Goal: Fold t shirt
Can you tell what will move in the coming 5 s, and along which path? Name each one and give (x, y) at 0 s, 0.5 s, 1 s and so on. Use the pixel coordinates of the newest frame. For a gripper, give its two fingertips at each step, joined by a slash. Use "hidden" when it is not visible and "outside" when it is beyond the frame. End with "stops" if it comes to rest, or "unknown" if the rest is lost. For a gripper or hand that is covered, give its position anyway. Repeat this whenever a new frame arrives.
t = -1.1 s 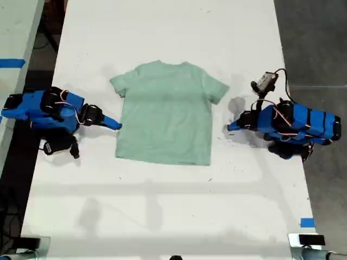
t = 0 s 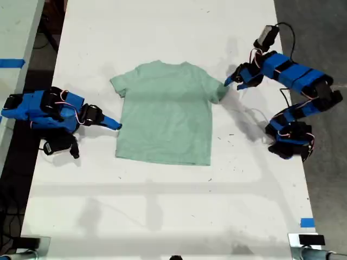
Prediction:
robot's right gripper: (240, 85)/(232, 81) (236, 87)/(235, 87) (186, 84)/(184, 84) (211, 96)/(210, 96) (224, 142)/(224, 142) (233, 142)/(232, 142) stops

